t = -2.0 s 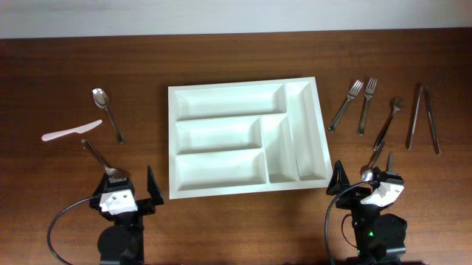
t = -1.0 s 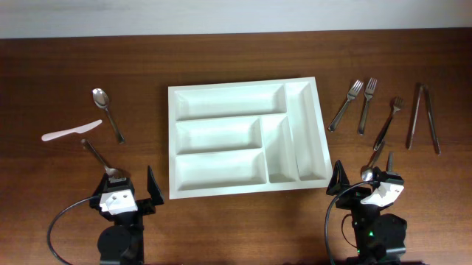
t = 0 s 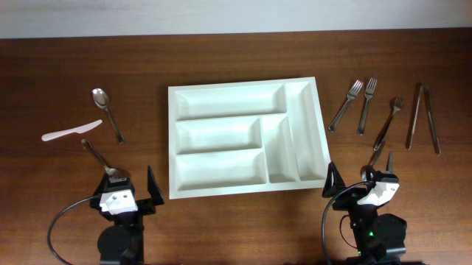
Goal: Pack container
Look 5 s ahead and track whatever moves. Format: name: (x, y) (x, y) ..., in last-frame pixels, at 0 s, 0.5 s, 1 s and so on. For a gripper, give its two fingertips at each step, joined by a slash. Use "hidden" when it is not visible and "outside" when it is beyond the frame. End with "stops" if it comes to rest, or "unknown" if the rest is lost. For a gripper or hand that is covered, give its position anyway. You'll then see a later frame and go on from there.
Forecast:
robot's left gripper: (107, 174)/(148, 167) (119, 170)/(160, 168) (102, 123)/(143, 117) (58, 94)/(97, 82) (55, 101)/(92, 88) stops
robot's right gripper: (333, 163)/(367, 166) (324, 170)/(361, 167) (323, 147)/(362, 140) (318, 123)/(355, 122) (395, 96)/(429, 113) (406, 112)/(438, 126) (410, 121)/(431, 132) (409, 126)/(426, 136) (406, 132)/(418, 139) (409, 139)/(409, 139) (419, 122)/(419, 122)

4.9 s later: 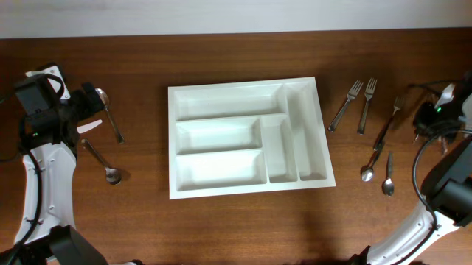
metal tongs: (431, 120) (374, 88) (367, 87) (367, 91) (367, 97) (365, 105) (358, 114) (354, 120) (353, 117) stops
flat-handled silver fork: (346, 105) (339, 104) (332, 102) stops
robot's right gripper: (417, 131)/(417, 132) (364, 86)/(365, 86) (357, 84)/(357, 84) (358, 86)/(358, 86) (359, 92)/(359, 92) (358, 106)/(358, 106) (352, 126)/(352, 126) (344, 143)/(344, 143) (343, 136)/(343, 136) stops

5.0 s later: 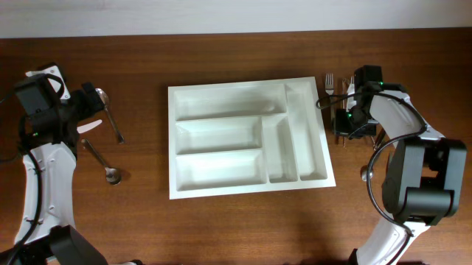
metal tongs: (353, 113) (356, 118) (356, 118) (356, 118) (356, 118) (356, 118) (357, 118) (361, 116) (363, 103) (305, 92) (258, 92)
robot's right gripper: (344, 134)/(345, 134) (346, 140)/(350, 140) (343, 118)/(361, 119) (369, 91)/(385, 93) (362, 81)/(378, 82) (346, 98)/(355, 100) (347, 102)/(349, 103) (349, 103)/(349, 103) (354, 87)/(354, 87) (277, 71)/(277, 71) (219, 102)/(219, 102)

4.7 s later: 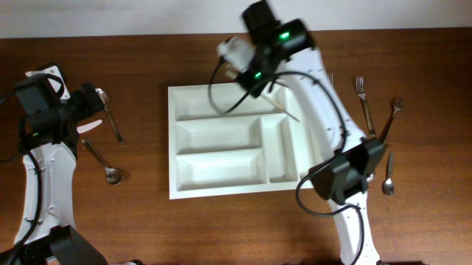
metal tongs: (266, 89) (253, 94) (239, 99) (232, 107) stops
robot's right gripper: (244, 86)/(244, 86) (217, 102)/(217, 102) (216, 101)/(216, 100) (216, 109)/(216, 105) (224, 107)/(230, 93) (369, 46)/(391, 47) (405, 96)/(418, 105) (393, 111)/(404, 119) (397, 110)/(402, 114) (392, 111)/(399, 116) (395, 114)/(395, 114)

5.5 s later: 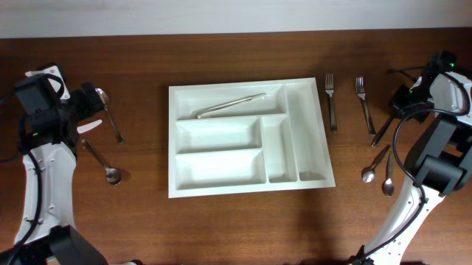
slim-handled metal fork: (389, 122) (383, 105) (352, 104) (319, 110) (310, 126) (309, 137) (306, 139) stops
robot's right gripper: (394, 115)/(394, 115) (387, 89)/(387, 89) (349, 90)/(349, 90) (306, 90)/(307, 90) (308, 121)/(308, 121) (302, 120)/(313, 120) (343, 71)/(354, 72) (339, 88)/(349, 89) (330, 102)/(340, 103) (329, 101)/(339, 101) (332, 101)/(332, 101)

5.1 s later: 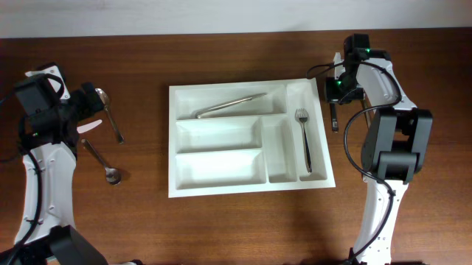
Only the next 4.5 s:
flat-handled silver fork: (333, 103) (341, 88) (309, 94) (301, 103) (299, 112) (297, 121) stops
robot's right gripper: (332, 101)/(332, 101) (339, 81)/(339, 81) (307, 92)/(308, 92) (300, 106)/(301, 106) (302, 122)/(302, 122) (297, 116)/(306, 115) (340, 74)/(363, 75) (374, 97)/(393, 98) (362, 103)/(379, 102) (354, 104)/(366, 103)

